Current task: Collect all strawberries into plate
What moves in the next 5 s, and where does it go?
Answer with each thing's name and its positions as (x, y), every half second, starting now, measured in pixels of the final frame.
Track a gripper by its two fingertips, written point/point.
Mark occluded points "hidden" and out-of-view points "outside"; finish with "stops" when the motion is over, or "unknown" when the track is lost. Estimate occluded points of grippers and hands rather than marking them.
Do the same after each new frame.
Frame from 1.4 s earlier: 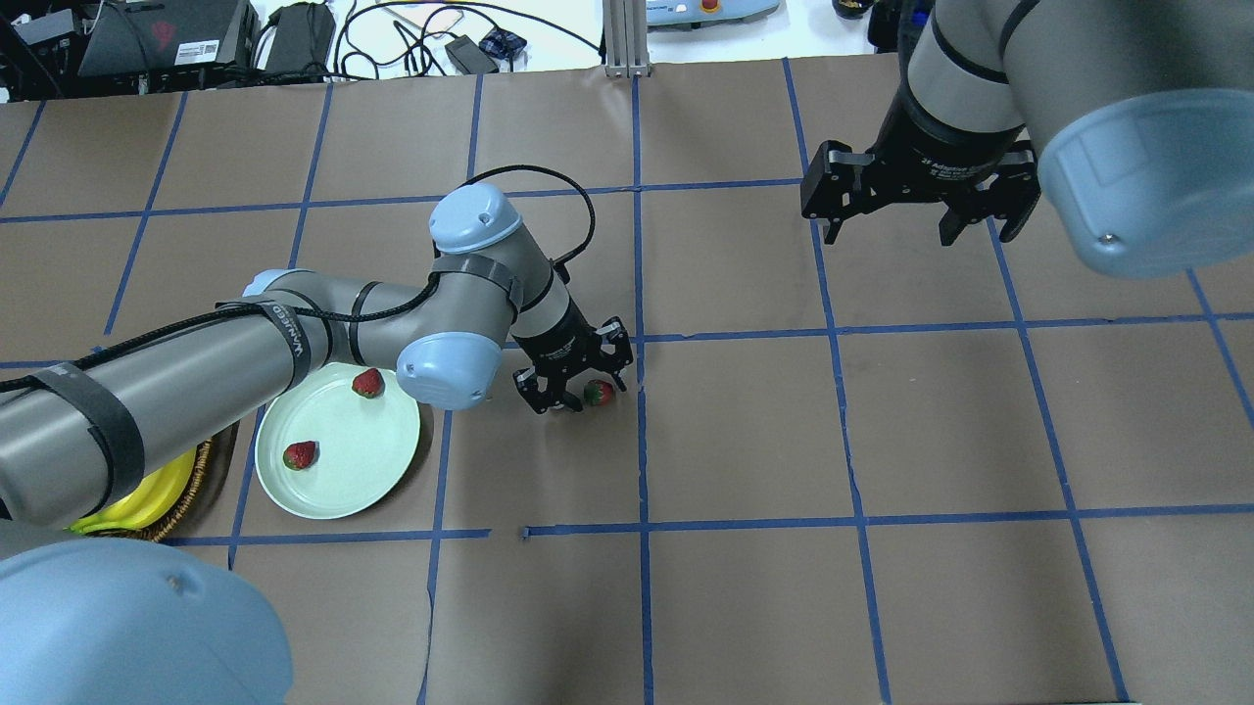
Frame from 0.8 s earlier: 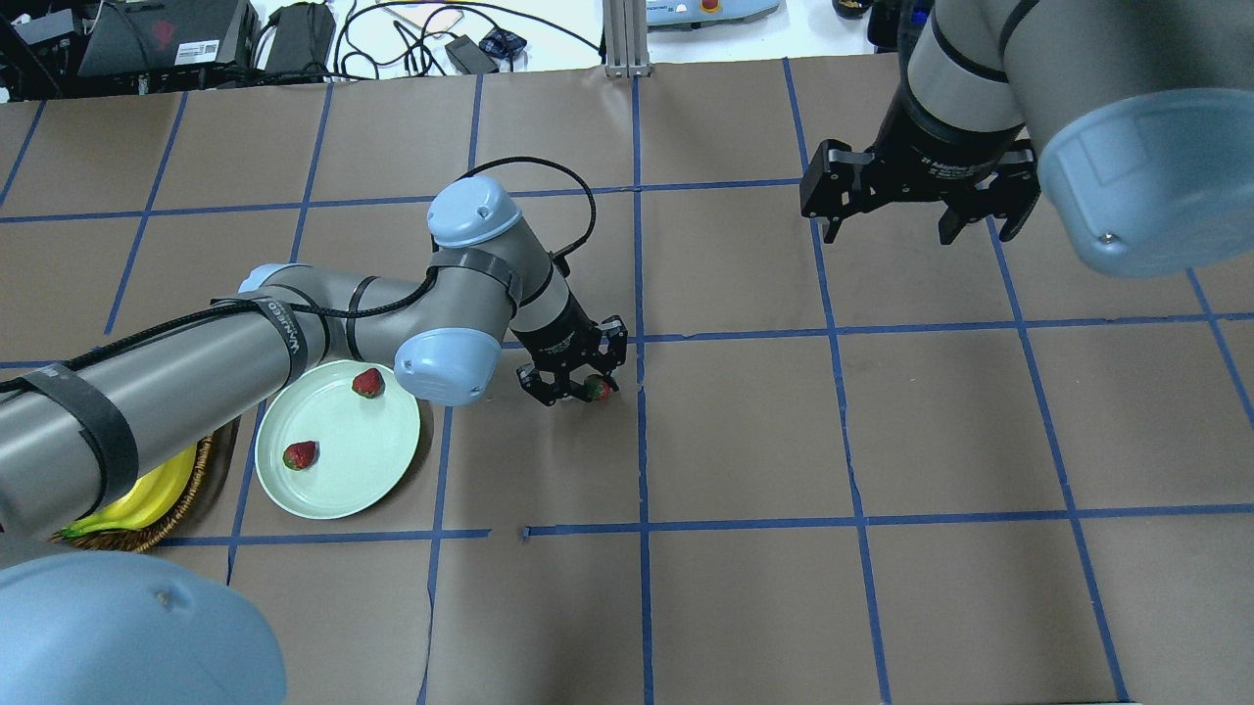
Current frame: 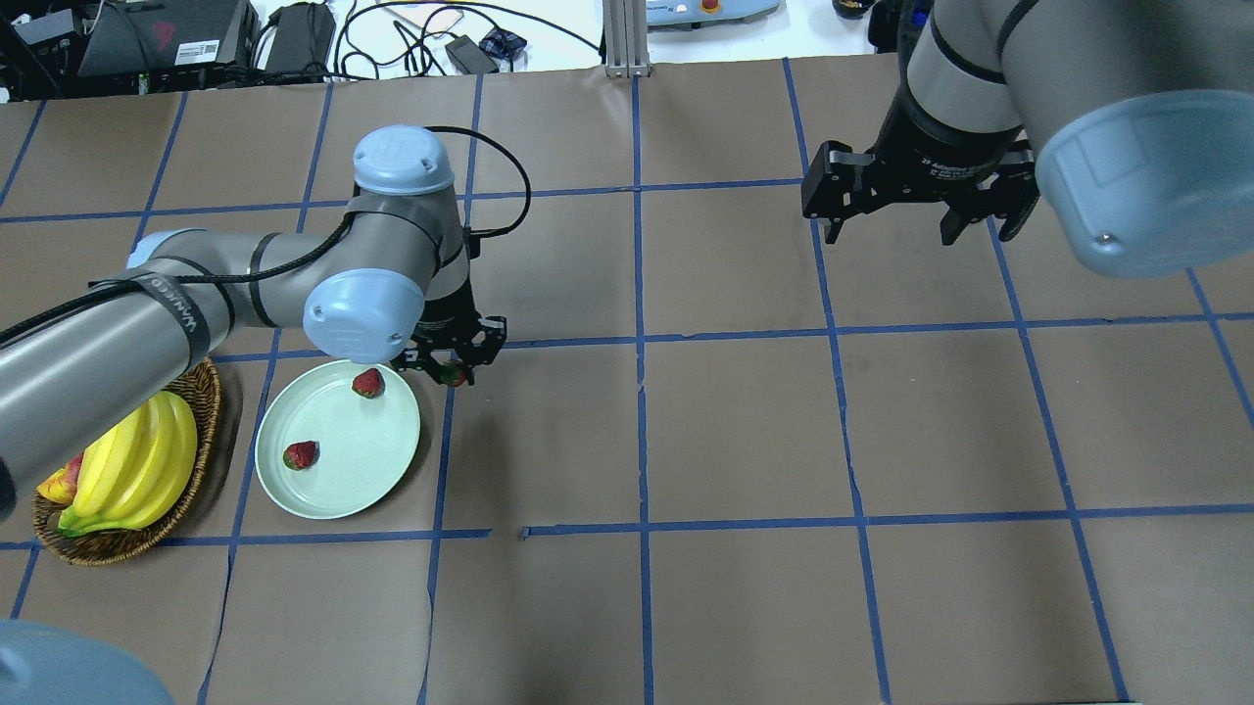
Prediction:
red strawberry: (453, 372) (377, 404) (334, 461) (327, 489) stops
robot's left gripper: (437, 383)/(464, 381) (337, 424)/(364, 425) (311, 403)/(366, 406) (302, 310)/(390, 318) (326, 246)/(427, 255) (291, 217)/(395, 222) (287, 212)/(390, 212) (285, 200)/(388, 195) (269, 205)/(374, 197) stops

